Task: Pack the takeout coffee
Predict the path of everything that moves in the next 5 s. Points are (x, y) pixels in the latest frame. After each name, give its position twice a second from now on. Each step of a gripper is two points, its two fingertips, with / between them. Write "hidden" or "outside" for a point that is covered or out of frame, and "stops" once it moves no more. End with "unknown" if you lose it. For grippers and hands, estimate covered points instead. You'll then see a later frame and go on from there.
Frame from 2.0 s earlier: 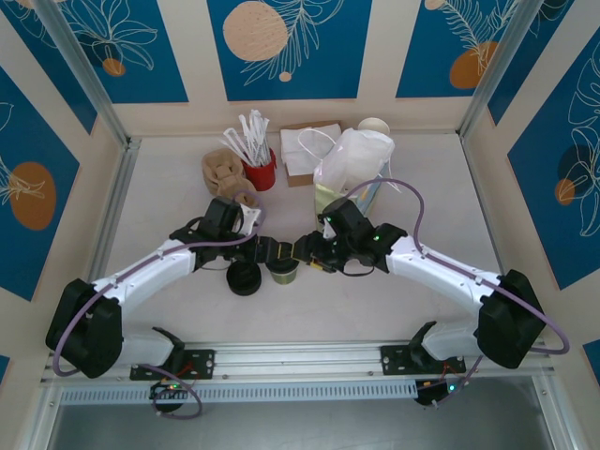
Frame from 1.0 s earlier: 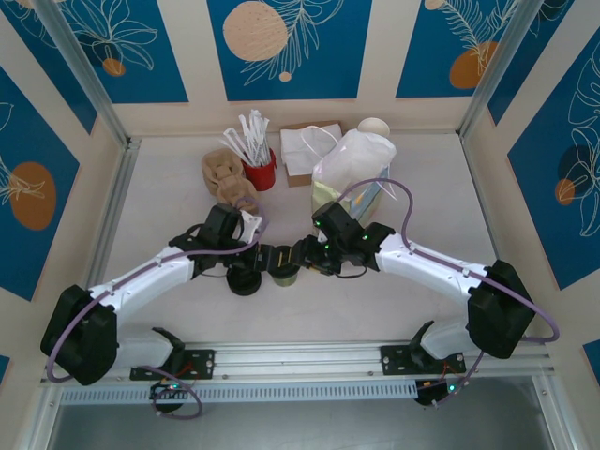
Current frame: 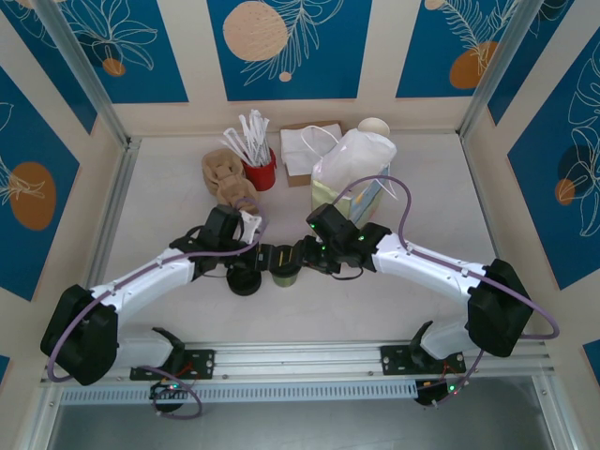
robot's left gripper: (269, 257)/(282, 259) (268, 260)/(280, 262) (268, 261)/(279, 262) (260, 262)/(275, 263) (263, 260)/(275, 260) (266, 259)/(277, 260) (262, 258)/(274, 259) (259, 253)/(273, 254) (242, 226)/(264, 227) (213, 205)/(242, 198) (209, 203)/(230, 192)
robot's right gripper: (296, 258)/(310, 262) (296, 260)/(308, 264) (293, 261)/(305, 264) (290, 262)/(303, 264) (290, 262)/(303, 264) (291, 262)/(302, 264) (291, 262)/(303, 264) (291, 257)/(303, 259) (290, 239)/(303, 240) (346, 218)/(358, 221) (383, 215)/(396, 220)

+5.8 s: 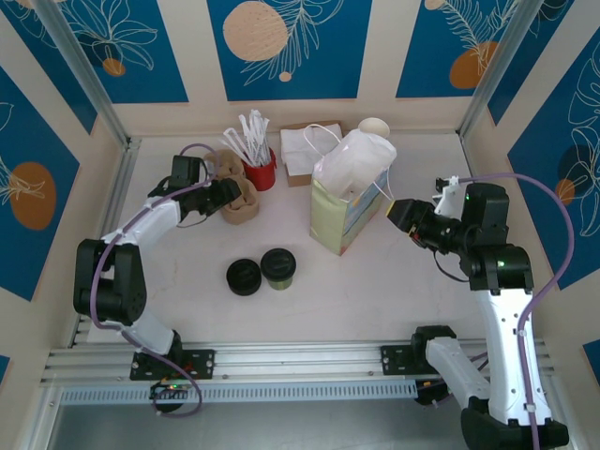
brown pulp cup carrier: (231, 182) (233, 181) (234, 180) (228, 162) (222, 143) (269, 139) (310, 151) (322, 156) (328, 161) (331, 164) (333, 164)
robot's left gripper: (224, 202)/(238, 193) (230, 196)/(235, 192) (232, 195)/(233, 194) (226, 189)/(227, 188) (213, 170)/(215, 169) (260, 169)/(262, 169) (289, 184)/(290, 185) (296, 187)/(296, 188) (301, 190)/(302, 192) (304, 195)/(304, 196) (304, 192)/(308, 203)
robot's right gripper: (387, 209)/(396, 217) (385, 206)/(394, 214) (385, 207)/(393, 215) (385, 207)/(393, 215) (383, 203)/(391, 211) (366, 200)/(372, 202) (354, 208)/(359, 203) (347, 209)/(352, 203) (344, 207)/(348, 201) (344, 205)/(345, 203) (346, 203)/(346, 203)

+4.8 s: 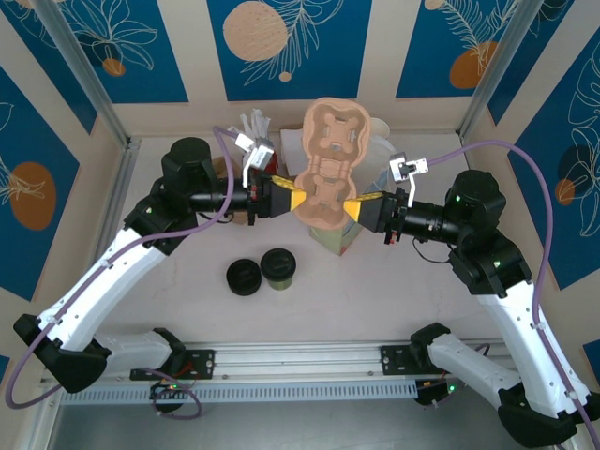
brown pulp cup carrier: (332, 164) (334, 163) (321, 181) (305, 207) (300, 213) (296, 218) (297, 221) (298, 223) stops
robot's left gripper: (305, 194)/(305, 196) (294, 185)/(303, 203) (277, 166)/(292, 190) (293, 188)/(302, 217) (298, 198)/(303, 222) (298, 210)/(302, 228) (303, 215)/(306, 233) (305, 218)/(308, 234) (305, 218)/(308, 234) (305, 222)/(307, 233) (305, 216)/(307, 226)
robot's right gripper: (346, 203)/(346, 203) (348, 202)/(348, 202) (338, 211)/(338, 211) (325, 233)/(325, 233) (317, 237)/(318, 237) (316, 239)/(316, 239) (318, 242)/(318, 242) (318, 244)/(318, 244) (318, 245)/(319, 245) (321, 245)/(321, 245) (350, 217)/(363, 218)

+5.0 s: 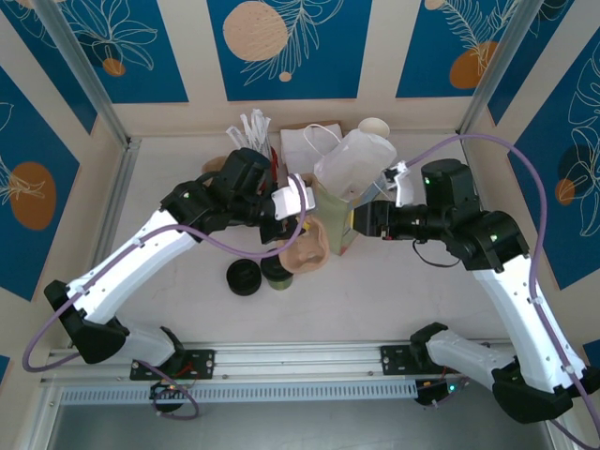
brown pulp cup carrier: (302, 223) (305, 215) (311, 208) (317, 200) (326, 196) (334, 205) (335, 217) (336, 220) (338, 217) stops
green paper bag with handles: (351, 190) (351, 190) (350, 195) (348, 203) (337, 219) (330, 236) (335, 241) (339, 242) (342, 241) stops
robot's left gripper: (305, 216)/(307, 226) (306, 206)/(309, 217) (313, 199)/(316, 210) (320, 190)/(323, 201) (331, 187)/(334, 198) (341, 195)/(343, 205) (339, 212)/(341, 221) (335, 217)/(338, 225) (338, 216)/(341, 223) (343, 213)/(346, 219) (343, 211)/(346, 217)
robot's right gripper: (350, 218)/(362, 219) (376, 180)/(397, 191) (367, 180)/(381, 186) (372, 186)/(373, 186) (362, 203)/(363, 203) (359, 221)/(359, 221) (359, 222)/(361, 222) (357, 222)/(366, 222) (367, 223)/(381, 225) (377, 249)/(392, 254) (364, 245)/(377, 252)

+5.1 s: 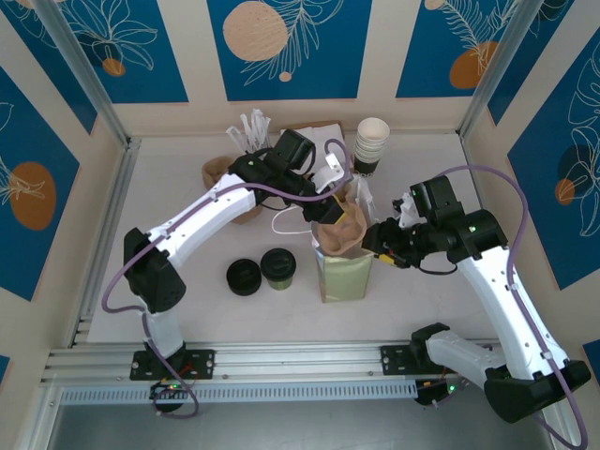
brown pulp cup carrier: (338, 213) (340, 212) (338, 214) (338, 218) (340, 222) (341, 225) (340, 228) (341, 231) (343, 234) (344, 237) (346, 238)
robot's left gripper: (342, 211)/(345, 217) (343, 212)/(346, 217) (341, 214)/(344, 220) (341, 221)/(344, 228) (342, 225)/(344, 233) (343, 226)/(345, 234) (341, 227)/(343, 235) (342, 230)/(345, 238) (344, 234)/(347, 242) (344, 236)/(348, 245) (345, 237)/(348, 248)
robot's right gripper: (362, 246)/(376, 254) (359, 254)/(371, 260) (362, 250)/(375, 255) (373, 228)/(386, 235) (369, 216)/(382, 222) (371, 216)/(384, 221) (370, 217)/(383, 221) (373, 218)/(374, 218) (377, 218)/(378, 218) stops

